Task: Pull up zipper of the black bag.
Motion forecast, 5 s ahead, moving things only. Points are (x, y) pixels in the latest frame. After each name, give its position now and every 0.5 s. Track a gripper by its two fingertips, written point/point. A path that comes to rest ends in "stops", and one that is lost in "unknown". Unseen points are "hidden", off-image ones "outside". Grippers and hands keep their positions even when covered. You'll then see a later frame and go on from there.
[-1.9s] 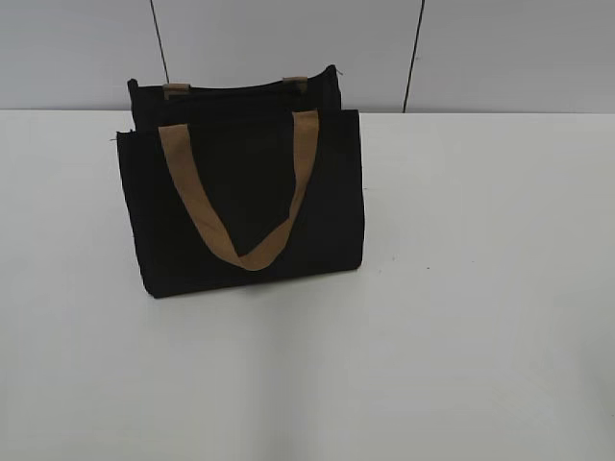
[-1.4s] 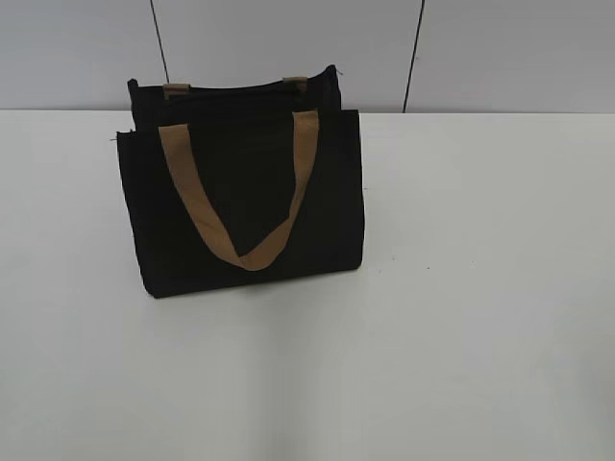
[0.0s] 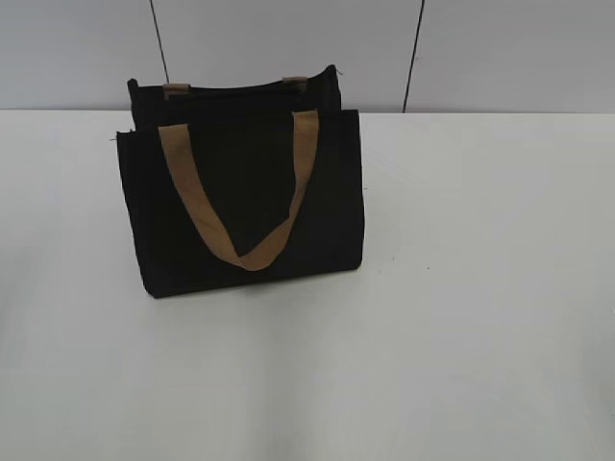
robot's left gripper: outside outside (32, 163)/(71, 174) (98, 204)/(121, 220) (160, 210)/(177, 228) (170, 212)/(176, 218) (172, 210)/(173, 211) (130, 146)/(131, 146) (80, 72)/(81, 73) (63, 48)/(65, 50) (65, 48)/(66, 49)

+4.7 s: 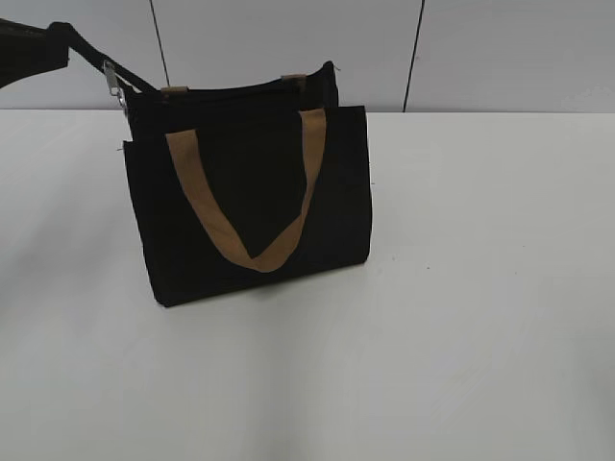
robot's left gripper: (63, 48)/(65, 50) (65, 40)/(66, 41) stops
robot's right gripper: outside outside outside outside (454, 130)/(486, 102) (233, 97)/(266, 74) (134, 135)/(166, 111) (98, 124)/(136, 106) (101, 109)/(124, 99) (113, 108)/(114, 108) (132, 87)/(132, 87)

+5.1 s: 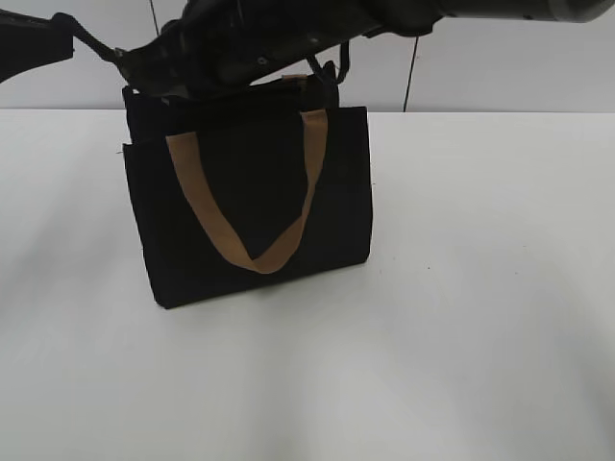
black tote bag with tan handles: (248, 188) (248, 190) (243, 188) (244, 186) (247, 184) (239, 190) (234, 194) stops
robot's left gripper: (67, 38)/(68, 39) (64, 31)/(65, 33) (45, 15)/(46, 16) (41, 14)/(43, 15) (42, 15)/(44, 16) (41, 15)/(43, 16) (34, 26)/(52, 38) outside outside outside outside
robot's right gripper: (148, 83)/(148, 83) (186, 96)/(186, 96) (205, 103)/(205, 103) (269, 93)/(269, 93) (329, 75)/(329, 75) (354, 71)/(354, 71) (326, 76)/(350, 67) (365, 86)/(397, 66) (458, 104)/(499, 93) (596, 112)/outside outside

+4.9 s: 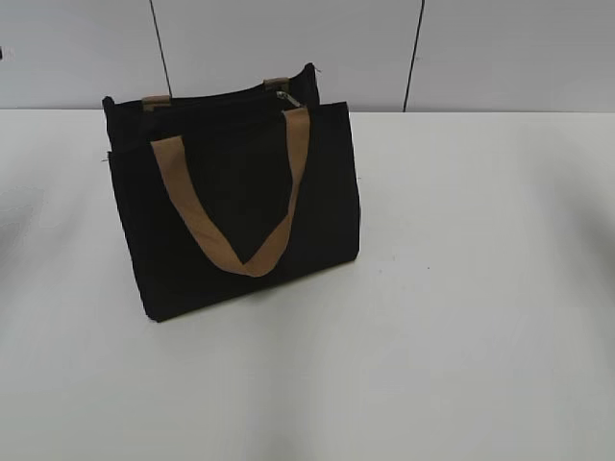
robot's left gripper: outside outside/(0, 56) outside/(1, 56) outside outside/(13, 51) outside/(17, 52) outside/(20, 53) outside outside outside outside

